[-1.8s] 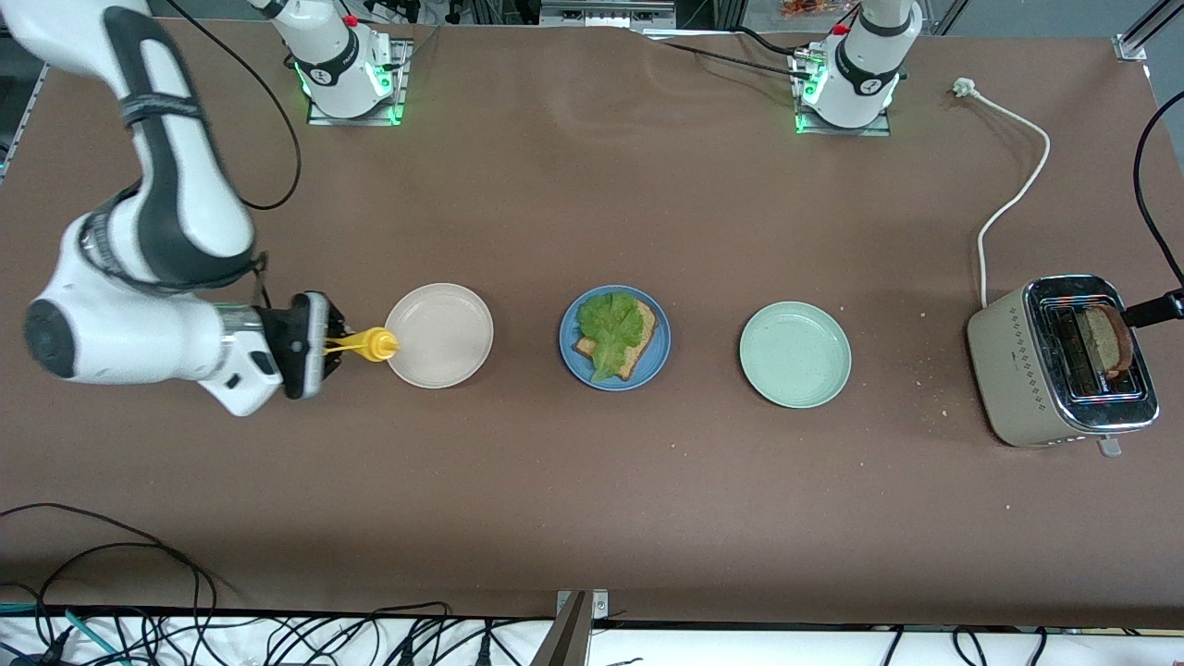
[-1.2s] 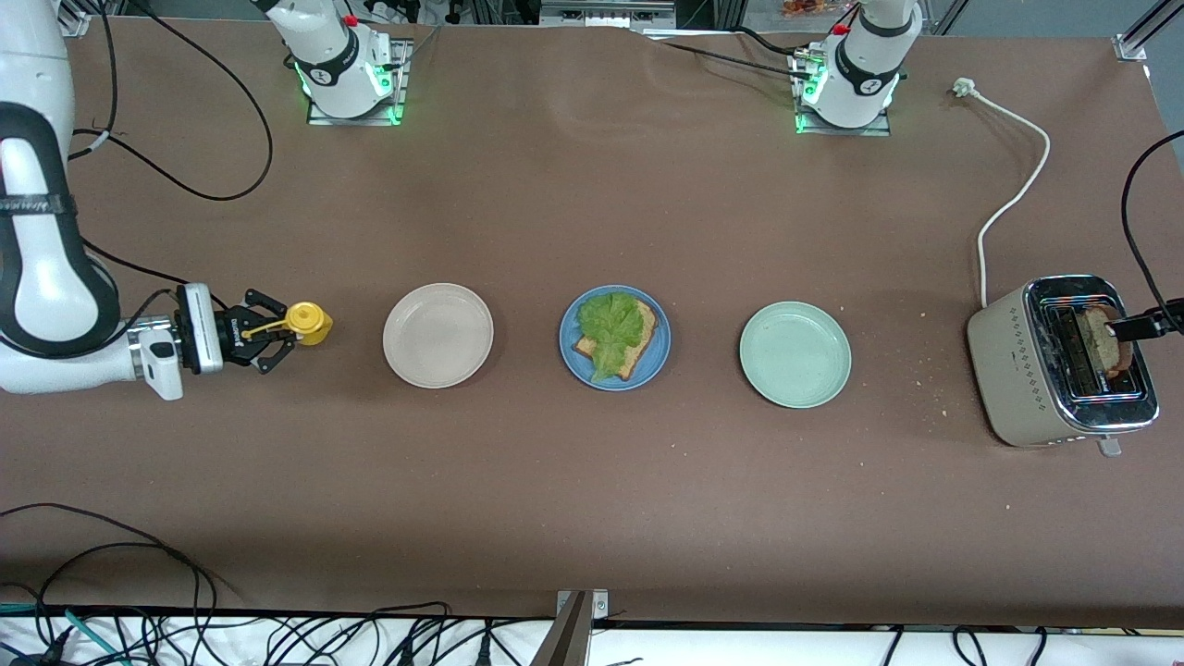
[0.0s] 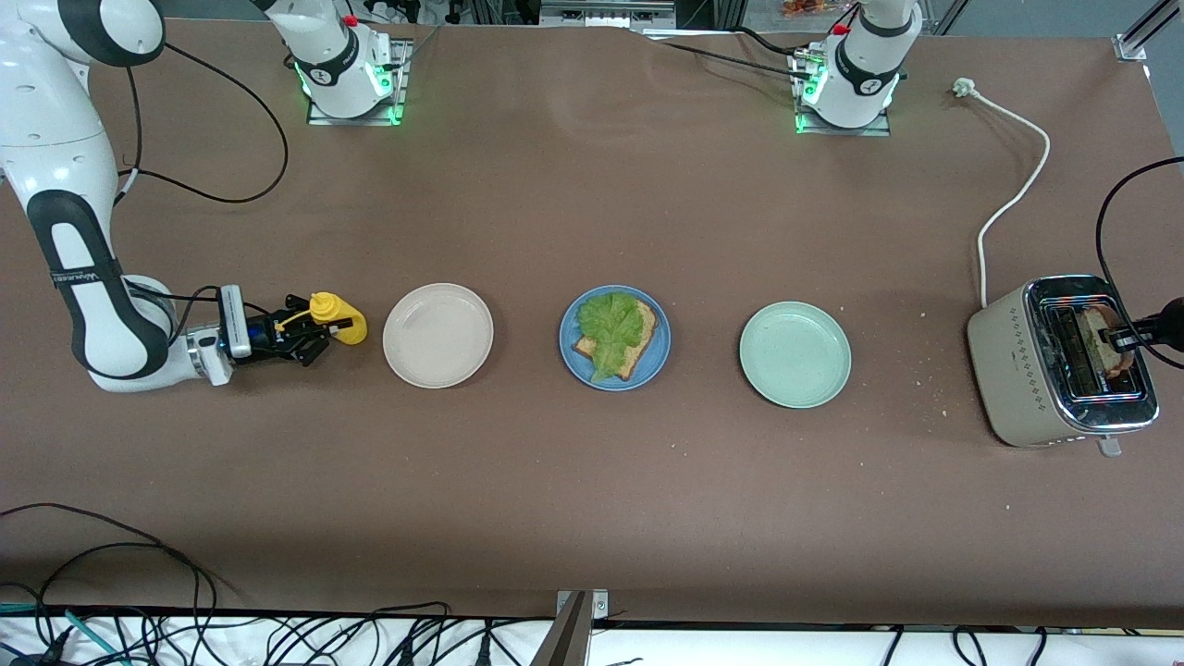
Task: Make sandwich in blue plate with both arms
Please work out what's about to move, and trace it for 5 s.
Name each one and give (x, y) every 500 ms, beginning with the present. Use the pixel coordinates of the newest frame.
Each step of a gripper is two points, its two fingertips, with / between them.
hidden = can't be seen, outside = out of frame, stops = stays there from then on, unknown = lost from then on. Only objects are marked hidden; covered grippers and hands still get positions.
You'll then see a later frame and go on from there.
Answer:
slice of toast: (1103, 344) (1108, 343) (1131, 335) (1082, 336) (1033, 336) (961, 347) (807, 371) (701, 372) (652, 371) (619, 366) (607, 358)
robot's left gripper: (1102, 335)/(1116, 331) (1116, 337)/(1124, 335) (1163, 313)/(1169, 311) (1154, 298)/(1160, 297) (1112, 301)/(1116, 299) (995, 325)/(997, 322) (829, 354)/(832, 351) (699, 345)/(701, 342) (641, 348)/(643, 345) (619, 344)/(621, 342) (605, 336)/(608, 333)
robot's right gripper: (352, 319)/(351, 316) (351, 331)/(347, 312) (314, 357)/(309, 312) (253, 363)/(254, 312) (199, 348)/(210, 295) (169, 332)/(204, 288) (145, 319)/(205, 299) (130, 284)/(196, 285) (124, 249)/(192, 247) (112, 258)/(180, 256) (108, 257)/(176, 254)

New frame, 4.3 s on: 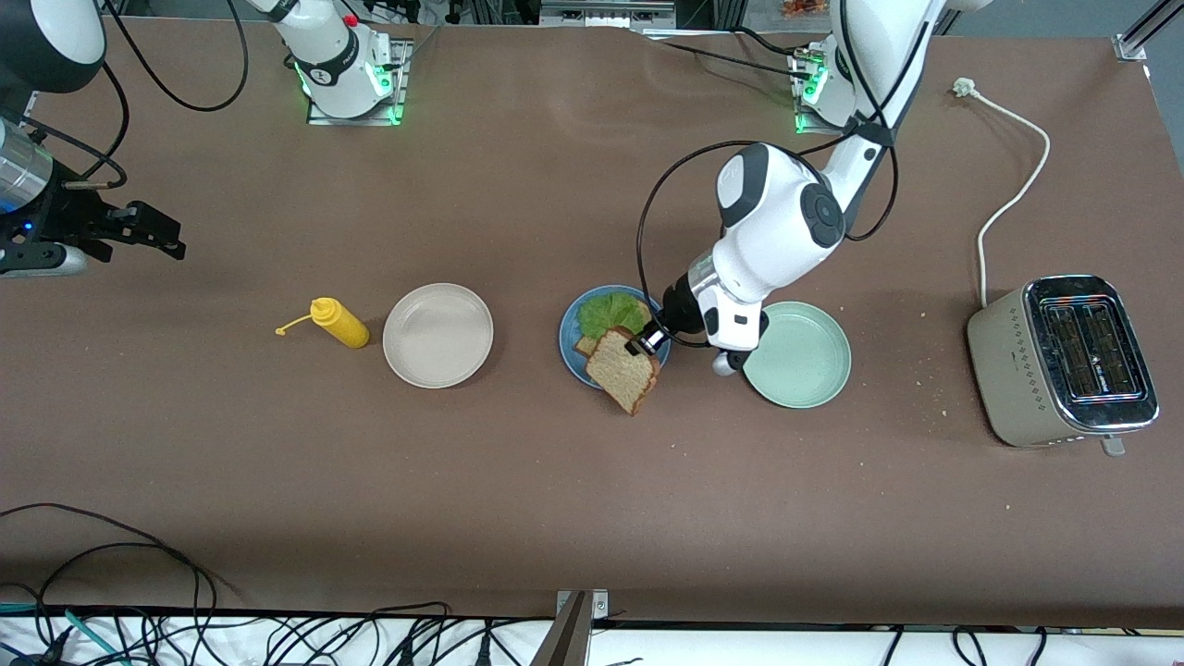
slice of toast: (623, 370) (612, 361) (603, 356) (604, 356) (609, 350) stops
robot's left gripper: (627, 348)/(630, 345) (610, 339)/(612, 336) (604, 335)/(607, 332) (608, 334)/(610, 331) (622, 324)/(624, 321) (635, 320)/(639, 316) (633, 324)/(647, 308) (644, 328)/(674, 294) (738, 327)/(777, 290) (877, 309)/(931, 273) (969, 309)/(1040, 292)
robot's right gripper: (111, 255)/(178, 253) (110, 258)/(178, 256) (77, 233)/(150, 230) (47, 213)/(124, 210) stops

